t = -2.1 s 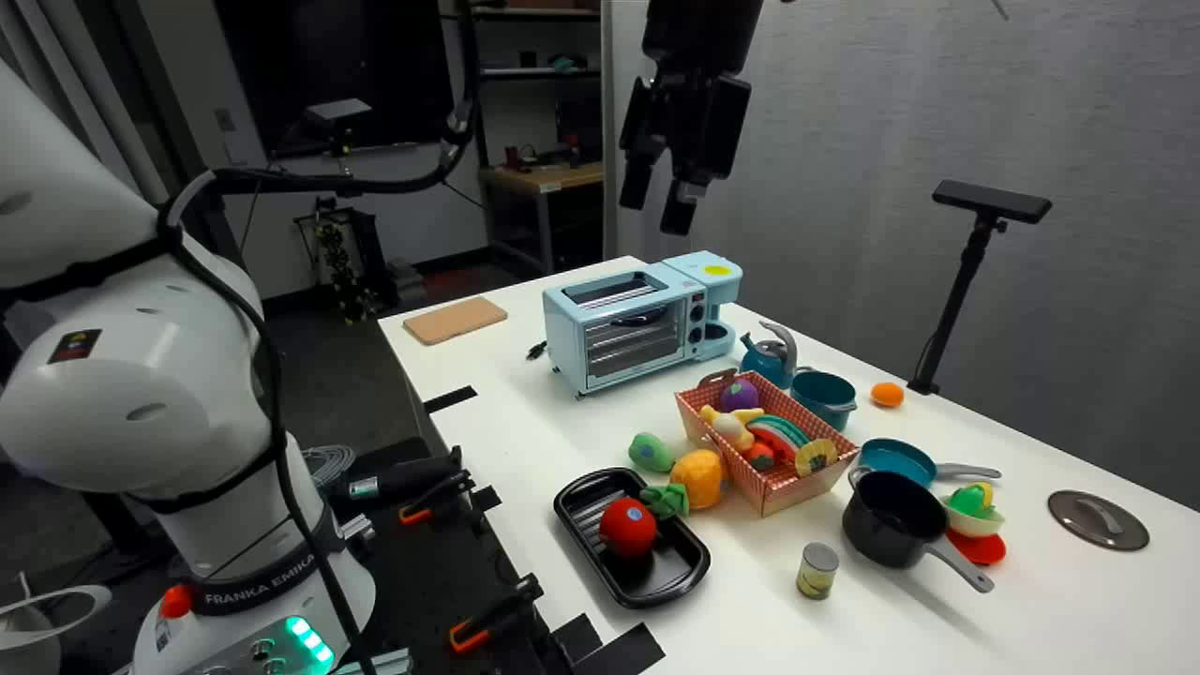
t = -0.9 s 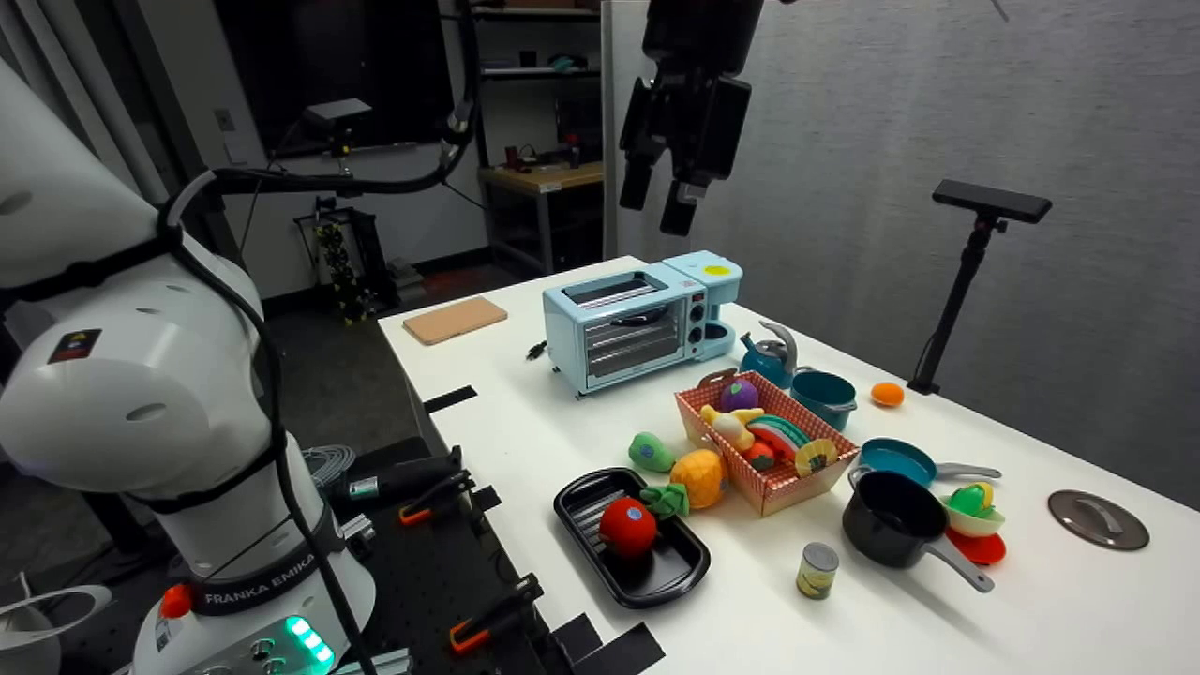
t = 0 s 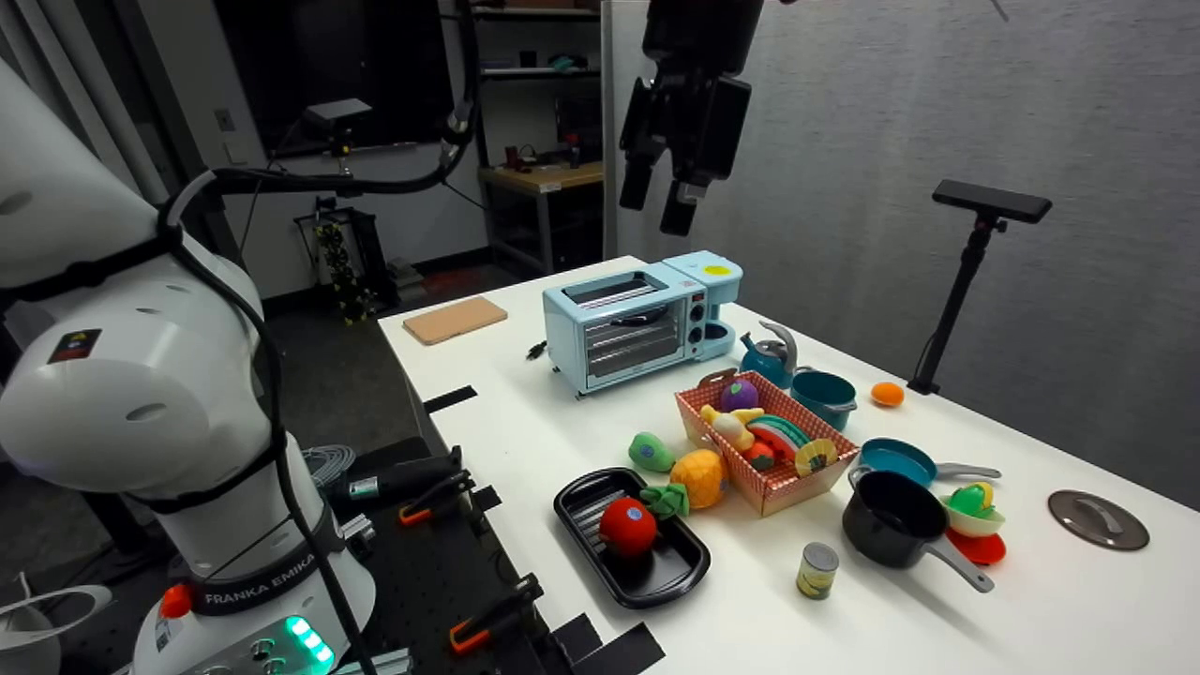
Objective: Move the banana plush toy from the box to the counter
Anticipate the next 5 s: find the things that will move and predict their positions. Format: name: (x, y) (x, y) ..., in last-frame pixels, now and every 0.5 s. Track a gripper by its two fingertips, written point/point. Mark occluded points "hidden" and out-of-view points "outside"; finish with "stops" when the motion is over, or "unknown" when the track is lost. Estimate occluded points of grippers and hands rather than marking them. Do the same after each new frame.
gripper: (672, 233)/(633, 209) (672, 233)/(633, 209) (671, 235)/(632, 211) (669, 241)/(631, 216) (687, 259)/(643, 234) (723, 278)/(670, 254) (738, 300)/(681, 277) (741, 312)/(684, 295) (761, 315)/(703, 300) (771, 321)/(712, 309) (774, 305)/(716, 297)

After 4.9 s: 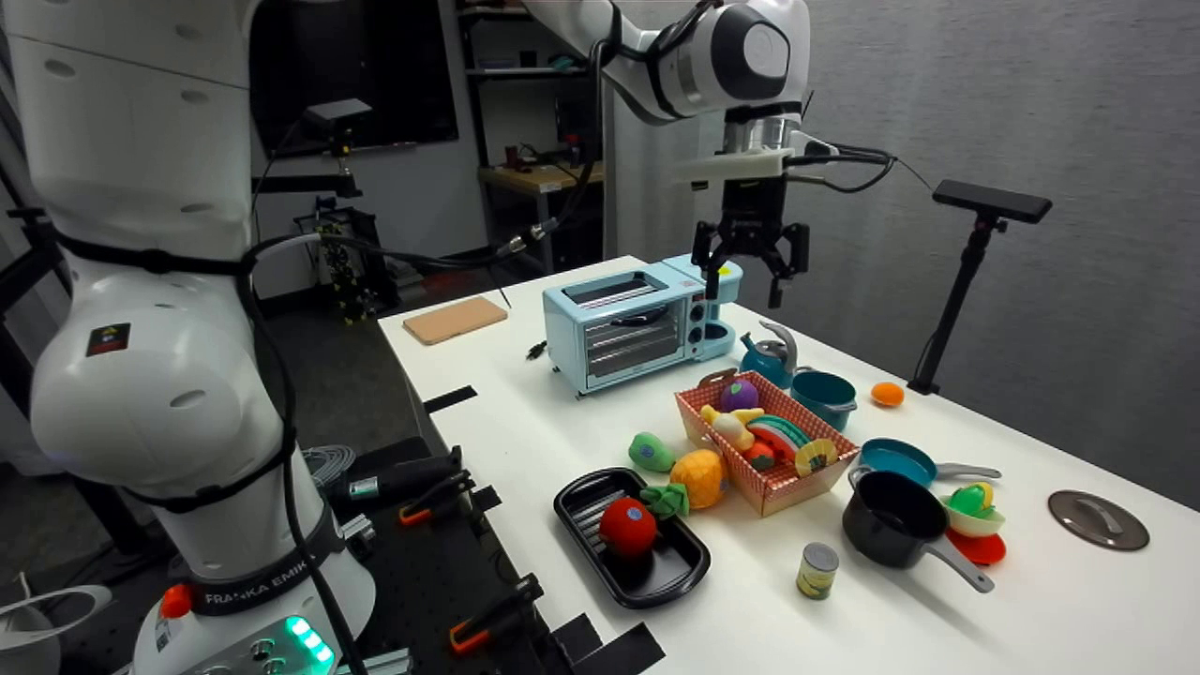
gripper: (771, 308)/(713, 299) (781, 302)/(723, 295) (781, 302)/(722, 295) (763, 310)/(706, 297) (770, 337)/(714, 319) (786, 347)/(731, 327) (775, 365)/(725, 345) (773, 384)/(726, 364) (785, 395)/(738, 374) (789, 408)/(744, 387) (802, 425)/(756, 403)

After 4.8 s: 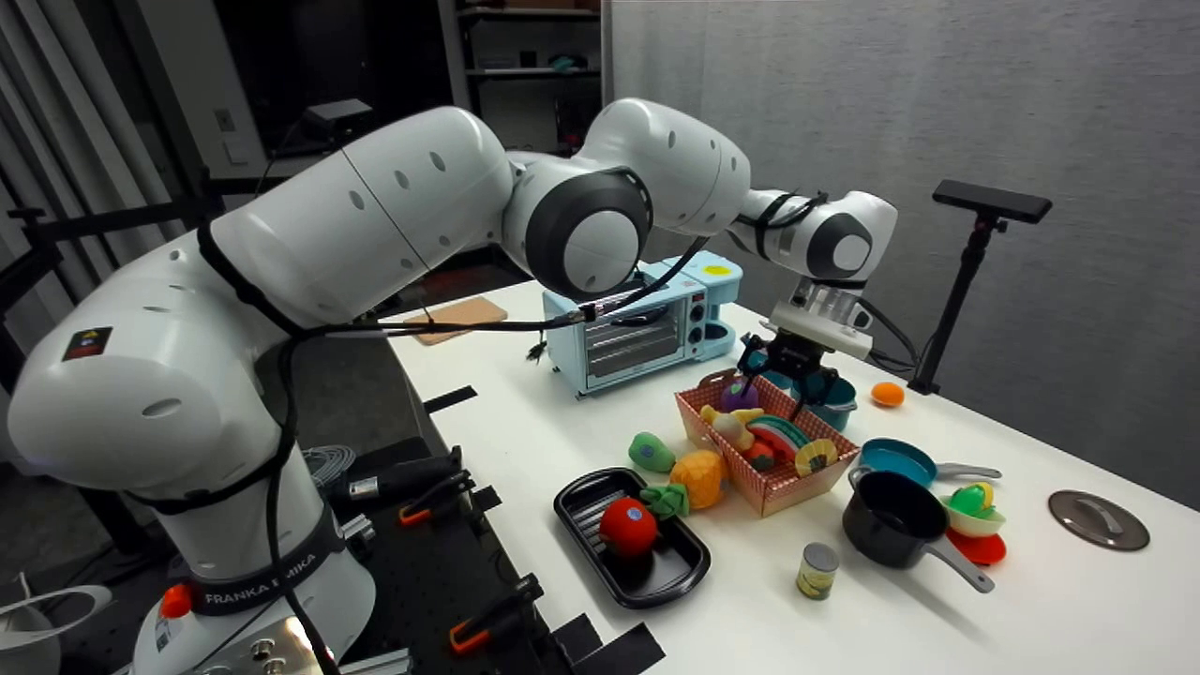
gripper: (789, 419)/(744, 398) (817, 429)/(769, 406) (818, 434)/(771, 410) (816, 435)/(765, 408) (803, 430)/(754, 405) (779, 430)/(736, 408) (777, 449)/(734, 426) (785, 456)/(737, 431) (778, 451)/(732, 427) (748, 434)/(706, 414) (738, 433)/(717, 423)

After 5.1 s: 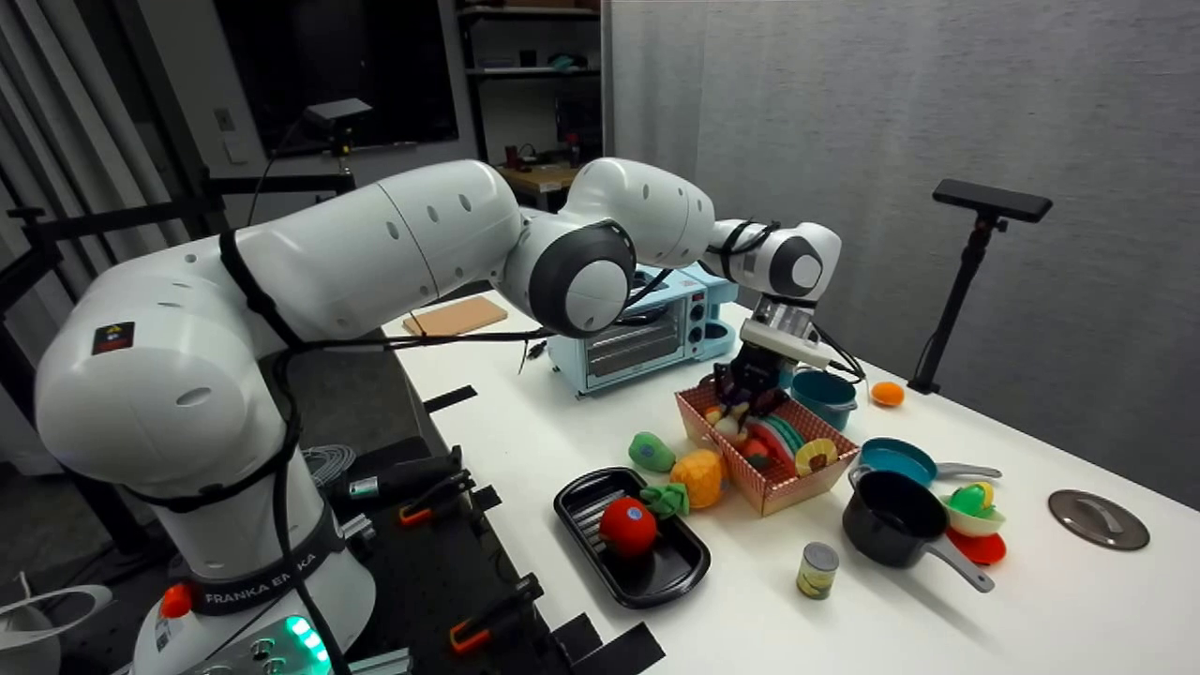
yellow banana plush toy: (731, 420) (739, 414) (747, 408) (779, 382) (781, 366) (779, 363) (775, 372) (764, 386) (736, 409) (699, 453) (674, 492)
gripper: (735, 432)/(720, 425) (735, 424)/(730, 422) (745, 405)/(740, 403) (784, 376)/(779, 374) (784, 357)/(779, 355) (777, 353)/(772, 351) (780, 366)/(775, 363) (767, 377)/(762, 373) (734, 400)/(729, 396) (697, 445)/(693, 441) (672, 480)/(667, 475)

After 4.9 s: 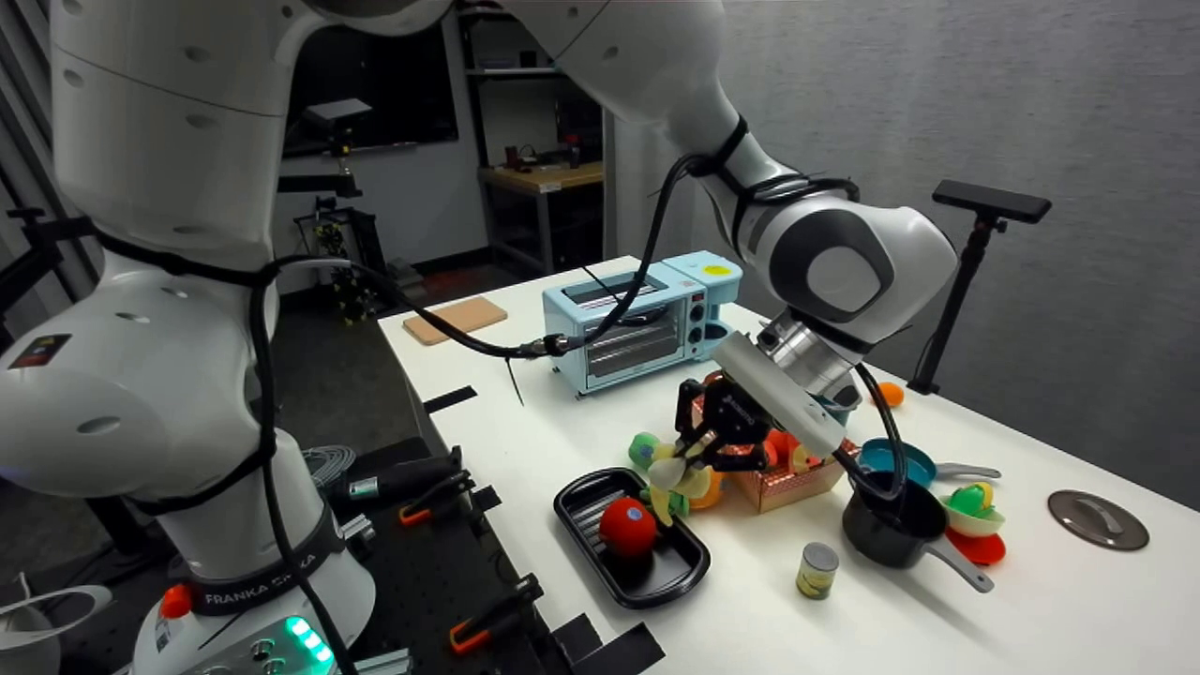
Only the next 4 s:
yellow banana plush toy: (677, 484) (666, 517) (652, 577) (636, 646) stops
gripper: (676, 471)/(671, 466) (677, 505)/(662, 488) (701, 530)/(655, 478) (724, 534)/(667, 472) stops

